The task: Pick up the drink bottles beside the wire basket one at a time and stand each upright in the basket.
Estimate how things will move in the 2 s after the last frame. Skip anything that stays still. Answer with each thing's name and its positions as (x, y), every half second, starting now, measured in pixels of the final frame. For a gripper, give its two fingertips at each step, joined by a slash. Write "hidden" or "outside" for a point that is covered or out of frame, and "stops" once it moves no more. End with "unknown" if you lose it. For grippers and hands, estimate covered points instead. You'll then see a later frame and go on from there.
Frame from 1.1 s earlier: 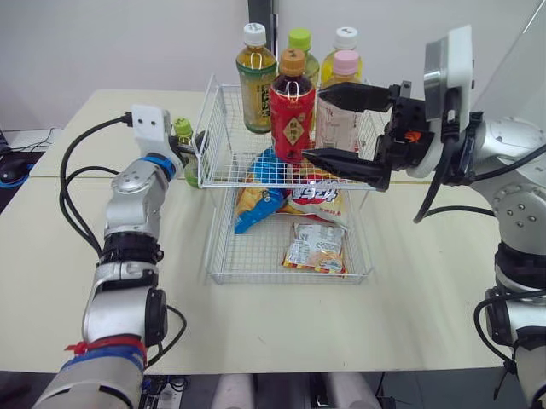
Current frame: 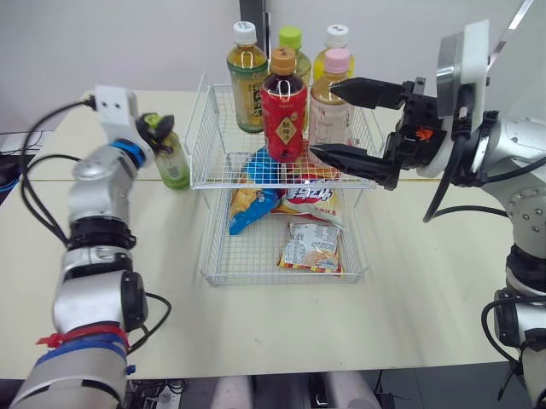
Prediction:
green tea bottle with green cap: (168, 154) (199, 117) (230, 79) (236, 90) (242, 100)
left gripper: (172, 117)/(154, 115) (214, 66)/(195, 60) (255, 16)/(236, 4) (224, 17)/(199, 2) (193, 18)/(162, 1)
right gripper: (328, 88)/(309, 148) (330, 86)/(309, 146) (331, 85)/(309, 144) (350, 75)/(328, 132) (369, 65)/(347, 121)

